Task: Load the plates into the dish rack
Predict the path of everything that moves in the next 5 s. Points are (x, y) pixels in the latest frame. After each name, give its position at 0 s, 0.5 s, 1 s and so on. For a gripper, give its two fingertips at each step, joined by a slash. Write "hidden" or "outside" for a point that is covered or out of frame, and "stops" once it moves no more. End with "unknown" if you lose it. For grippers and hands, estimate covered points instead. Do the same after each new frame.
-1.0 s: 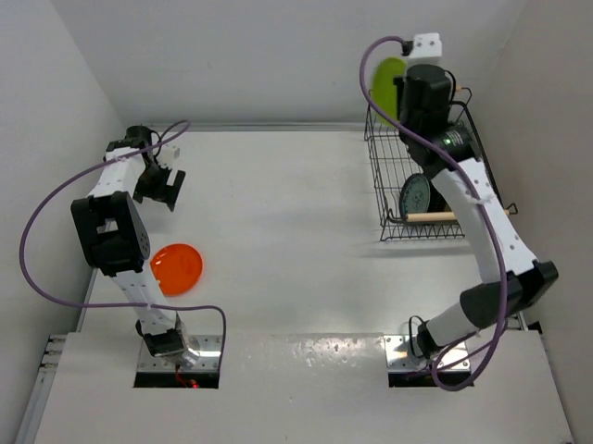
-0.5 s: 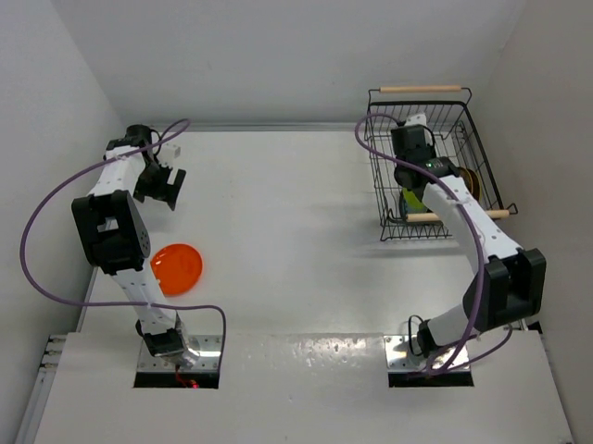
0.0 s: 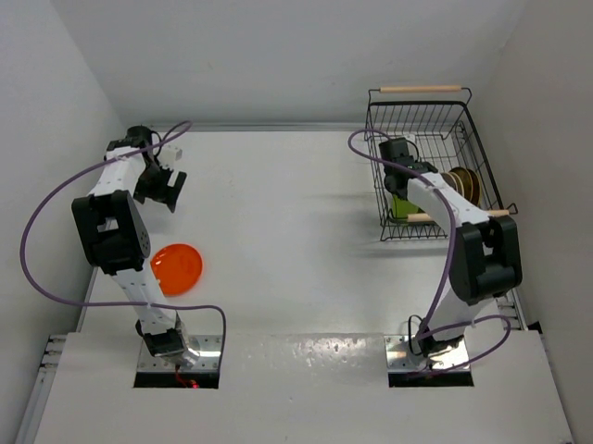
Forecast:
orange plate: (176, 269) (176, 269) (182, 276) (221, 234) (259, 188) (319, 167) (407, 146) (401, 186) (397, 196) stops
robot's left gripper: (145, 202)/(173, 210) (144, 245)/(165, 258) (156, 266)/(164, 269) (181, 216)/(181, 216) (248, 170)/(248, 170) (215, 152)/(237, 167) (177, 151)/(207, 162) (176, 154)/(206, 164) (175, 154)/(205, 164) (175, 155)/(205, 165) (177, 160)/(206, 171)
robot's right gripper: (423, 192)/(423, 192) (408, 194)/(429, 190) (407, 170)/(436, 165) (364, 172)/(394, 161) (285, 188)/(294, 184) (329, 163)/(330, 163) (420, 166)/(421, 166) (410, 197)/(411, 197) (404, 203)/(411, 203) (402, 172)/(437, 174) (430, 225)/(464, 242)

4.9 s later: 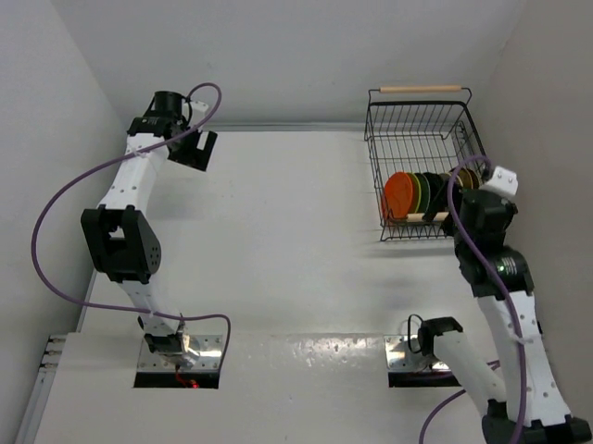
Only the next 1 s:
robot's left gripper: (175, 156)/(205, 167) (190, 181)/(218, 193) (193, 180)/(221, 192)
robot's right gripper: (436, 203)/(472, 219) (417, 262)/(447, 282) (415, 264)/(444, 285)

